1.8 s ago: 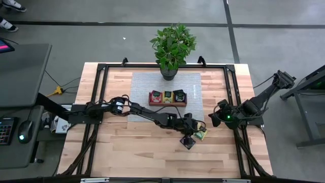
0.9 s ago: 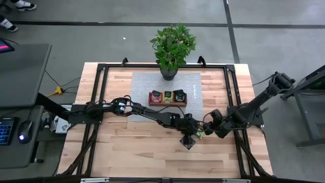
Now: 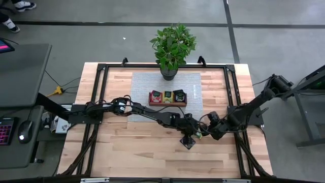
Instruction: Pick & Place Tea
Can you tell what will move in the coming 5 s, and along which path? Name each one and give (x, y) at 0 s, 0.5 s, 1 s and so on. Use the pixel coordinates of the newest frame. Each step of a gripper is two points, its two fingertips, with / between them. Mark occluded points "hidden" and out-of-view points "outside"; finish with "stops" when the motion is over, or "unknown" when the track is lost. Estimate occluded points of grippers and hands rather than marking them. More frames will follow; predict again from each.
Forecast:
yellow-green tea bag: (200, 133) (199, 133) (199, 133) (198, 134) (197, 134) (197, 134) (197, 134) (196, 130) (198, 127) (200, 125) (198, 107)
robot's left gripper: (194, 133)/(194, 133) (193, 134)/(193, 134) (193, 134)/(193, 134) (196, 137)/(196, 137) (193, 128)/(193, 129) (188, 116)/(188, 116) (185, 103)/(185, 103) (165, 83)/(165, 83) (161, 92)/(161, 93) (145, 97)/(145, 97) (143, 101)/(143, 101)
robot's right gripper: (201, 130)/(207, 128) (199, 131)/(204, 130) (201, 132)/(202, 132) (202, 132)/(202, 132) (203, 132)/(203, 132) (203, 131)/(203, 131) (203, 131)/(203, 131) (202, 129)/(202, 129) (201, 127)/(201, 127) (204, 124)/(204, 124) (202, 109)/(202, 109)

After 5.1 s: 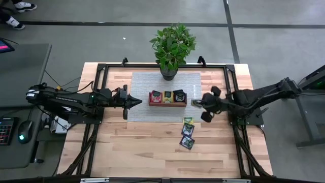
yellow-green tea bag: (197, 103) (176, 93) (168, 94) (168, 94) (168, 94) stops
robot's left gripper: (143, 101)/(143, 101) (142, 102)/(142, 102) (142, 103)/(142, 103) (142, 103)/(142, 103) (142, 103)/(142, 103) (142, 104)/(142, 104) (142, 104)/(142, 104) (142, 104)/(142, 104) (142, 105)/(142, 105) (146, 108)/(146, 108) (158, 116)/(158, 116)
robot's right gripper: (199, 104)/(199, 104) (179, 92)/(179, 92) (169, 93)/(169, 93) (168, 93)/(168, 93) (170, 94)/(170, 94) (169, 95)/(169, 95) (170, 96)/(170, 95) (170, 98)/(171, 94) (177, 103)/(179, 98) (188, 124)/(189, 119) (192, 128)/(195, 124)

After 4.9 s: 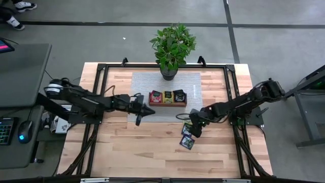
robot's left gripper: (155, 113)/(155, 113) (170, 129)/(170, 129) (186, 135)/(186, 135) (185, 134)/(185, 134) (185, 131)/(185, 131) (183, 130)/(183, 130) (183, 130)/(183, 130) (183, 130)/(183, 130) (183, 130)/(183, 130) (183, 130)/(183, 131) (183, 135)/(183, 135)
robot's right gripper: (192, 129)/(194, 124) (197, 125)/(200, 120) (200, 122)/(204, 118) (199, 123)/(203, 120) (198, 123)/(202, 120) (196, 124)/(200, 122) (193, 128)/(198, 127) (190, 126)/(195, 125) (190, 126)/(194, 126) (192, 127)/(193, 127) (194, 128)/(194, 128)

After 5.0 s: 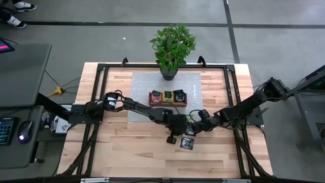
dark tea bag: (191, 130) (191, 131) (189, 122) (187, 114) (184, 106) (180, 95) stops
robot's left gripper: (183, 135)/(183, 135) (180, 120)/(180, 120) (163, 106)/(163, 106) (152, 113)/(152, 113) (150, 114)/(150, 114) stops
robot's right gripper: (194, 128)/(194, 128) (195, 128)/(195, 128) (196, 128)/(196, 128) (193, 122)/(193, 122) (187, 105)/(187, 105) (184, 94)/(184, 94) (184, 91)/(184, 91) (181, 92)/(181, 92) (182, 94)/(182, 94) (183, 95)/(183, 94) (182, 99)/(184, 95)

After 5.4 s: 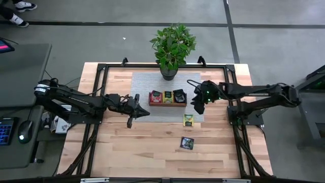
yellow-green tea bag: (188, 120) (188, 120) (188, 120) (188, 122) (187, 123) (186, 125) (184, 128) (183, 131) (182, 134) stops
robot's left gripper: (150, 114)/(150, 114) (156, 118)/(156, 118) (167, 126)/(167, 126) (173, 130)/(173, 130) (166, 128)/(166, 128) (166, 129)/(166, 129) (166, 130)/(166, 130) (166, 131)/(166, 131) (166, 129)/(166, 129) (169, 132)/(169, 132) (175, 138)/(175, 138)
robot's right gripper: (190, 103)/(191, 100) (195, 111)/(195, 111) (193, 116)/(193, 116) (191, 119)/(191, 119) (188, 125)/(188, 125) (186, 123)/(186, 123) (188, 122)/(188, 122) (186, 130)/(186, 130) (185, 133)/(185, 133) stops

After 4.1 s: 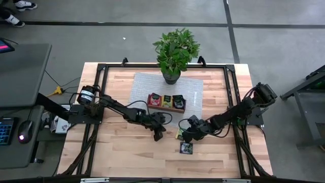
yellow-green tea bag: (181, 135) (181, 135) (181, 135) (181, 136) (181, 136) (181, 136) (181, 136) (181, 135) (179, 132) (176, 130) (175, 127)
robot's left gripper: (166, 131)/(166, 131) (170, 132)/(170, 132) (175, 138)/(175, 139) (174, 139)/(177, 143) (173, 140)/(176, 143) (173, 139)/(178, 141) (177, 141)/(181, 143) (178, 141)/(178, 141) (173, 141)/(173, 141) (167, 134)/(167, 134) (170, 128)/(170, 128)
robot's right gripper: (185, 133)/(185, 133) (185, 135)/(185, 135) (185, 134)/(185, 134) (185, 134)/(185, 134) (185, 134)/(185, 134) (185, 134)/(185, 134) (185, 134)/(185, 134) (185, 134)/(185, 134) (185, 133)/(185, 133) (183, 131)/(183, 131) (179, 128)/(180, 125)

